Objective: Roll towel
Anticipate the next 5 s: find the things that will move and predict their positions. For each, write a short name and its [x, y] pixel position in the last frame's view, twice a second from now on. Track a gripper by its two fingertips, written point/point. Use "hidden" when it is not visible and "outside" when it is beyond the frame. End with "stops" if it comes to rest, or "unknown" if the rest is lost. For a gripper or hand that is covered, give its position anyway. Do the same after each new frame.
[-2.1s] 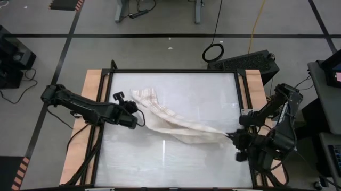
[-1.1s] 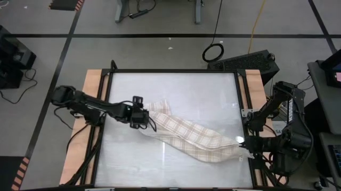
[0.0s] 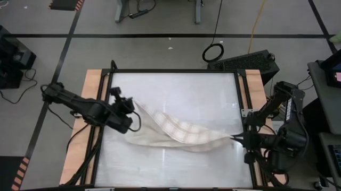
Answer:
cream plaid towel: [170, 132] [165, 128] [172, 132] [173, 132] [175, 132] [176, 132] [176, 132] [176, 134] [175, 137] stops
robot's left gripper: [133, 97]/[133, 98] [126, 97]/[126, 97] [126, 114]/[127, 120] [127, 126]/[128, 134] [133, 127]/[133, 133] [132, 130]/[132, 136] [134, 129]/[134, 134] [132, 129]/[132, 130] [131, 135]/[131, 135] [129, 145]/[129, 149] [125, 145]/[127, 154]

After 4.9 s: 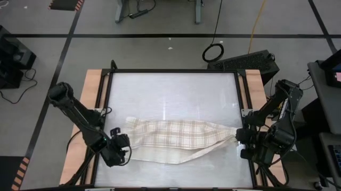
cream plaid towel: [174, 140] [174, 140] [174, 140] [173, 140] [173, 140] [171, 144] [173, 148] [175, 149] stops
robot's left gripper: [127, 143]/[128, 151] [127, 146]/[129, 153] [127, 149]/[127, 152] [128, 143]/[130, 150] [127, 144]/[127, 144] [117, 147]/[117, 148] [120, 163]/[120, 163] [122, 168]/[122, 169] [121, 168]/[121, 168] [120, 163]/[120, 164] [120, 164]/[120, 164]
robot's right gripper: [236, 136]/[236, 136] [236, 135]/[236, 135] [236, 136]/[236, 136] [236, 135]/[236, 135] [235, 135]/[235, 135] [235, 140]/[235, 140] [238, 148]/[238, 148] [238, 153]/[238, 153] [240, 156]/[241, 153] [240, 165]/[241, 159] [244, 167]/[245, 161]

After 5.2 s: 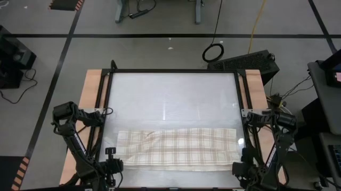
cream plaid towel: [177, 150] [177, 150] [177, 151] [178, 153] [178, 153] [178, 153] [178, 153] [178, 153] [178, 151] [169, 146] [169, 144]
robot's left gripper: [121, 164]/[121, 165] [121, 165]/[121, 165] [121, 165]/[121, 165] [121, 165]/[121, 165] [122, 165]/[122, 167] [120, 168]/[121, 174] [133, 149]/[134, 157] [138, 134]/[138, 139] [130, 131]/[130, 132] [130, 128]/[130, 128] [126, 125]/[127, 126]
robot's right gripper: [242, 165]/[242, 159] [239, 164]/[239, 158] [243, 163]/[243, 163] [243, 174]/[243, 174] [249, 177]/[249, 173] [217, 151]/[217, 151] [214, 138]/[214, 138] [208, 143]/[208, 143] [213, 139]/[213, 139] [213, 135]/[213, 135] [217, 131]/[217, 131]

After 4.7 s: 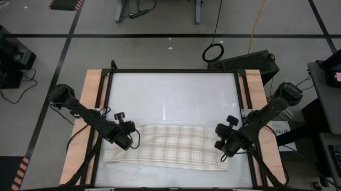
robot's left gripper: [130, 126]/[130, 127] [126, 123]/[126, 124] [130, 112]/[131, 112] [123, 123]/[123, 123] [125, 120]/[125, 120] [134, 107]/[134, 107] [139, 110]/[139, 110] [134, 138]/[134, 138] [125, 120]/[125, 120] [126, 112]/[126, 112] [137, 99]/[137, 99]
robot's right gripper: [217, 130]/[217, 130] [219, 129]/[219, 129] [223, 127]/[223, 127] [216, 139]/[216, 139] [215, 143]/[215, 143] [210, 153]/[210, 153] [210, 147]/[210, 147] [172, 124]/[172, 124] [171, 141]/[171, 141] [175, 149]/[175, 149] [171, 153]/[171, 153]

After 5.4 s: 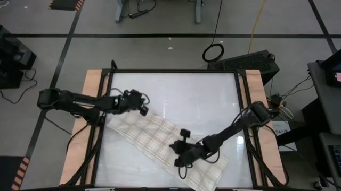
cream plaid towel: [169, 146] [169, 146] [169, 146] [170, 146] [168, 141] [166, 137] [166, 137] [166, 137] [166, 137] [166, 135] [167, 134]
robot's left gripper: [145, 99]/[145, 99] [142, 125]/[142, 125] [138, 137]/[138, 137] [132, 141]/[132, 141] [132, 128]/[132, 128] [134, 118]/[134, 119] [127, 108]/[129, 110] [124, 88]/[129, 93] [134, 86]/[138, 91] [140, 88]/[142, 93] [145, 78]/[147, 83]
robot's right gripper: [169, 145]/[169, 145] [154, 115]/[154, 115] [146, 112]/[146, 112] [147, 111]/[147, 111] [155, 103]/[155, 103] [161, 103]/[161, 103] [178, 119]/[178, 118] [181, 139]/[180, 138] [191, 139]/[191, 138] [200, 165]/[197, 158] [210, 174]/[205, 164]

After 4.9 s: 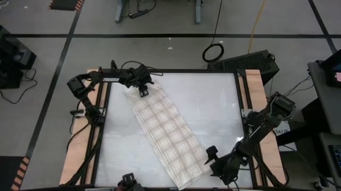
cream plaid towel: [167, 134] [167, 133] [167, 132] [165, 130] [163, 129] stops
robot's left gripper: [143, 81]/[145, 86] [152, 78]/[154, 83] [165, 129]/[164, 136] [172, 158]/[172, 166] [185, 166]/[187, 179] [178, 175]/[182, 189] [178, 175]/[181, 189] [177, 174]/[181, 188] [178, 178]/[179, 180] [174, 177]/[176, 185] [177, 174]/[180, 183]
robot's right gripper: [210, 175]/[205, 165] [207, 170]/[204, 163] [205, 170]/[204, 170] [199, 165]/[199, 164] [194, 156]/[194, 156] [193, 154]/[192, 154] [190, 151]/[190, 151] [190, 150]/[190, 150] [190, 150]/[190, 149] [186, 146]/[186, 146] [190, 151]/[189, 151]

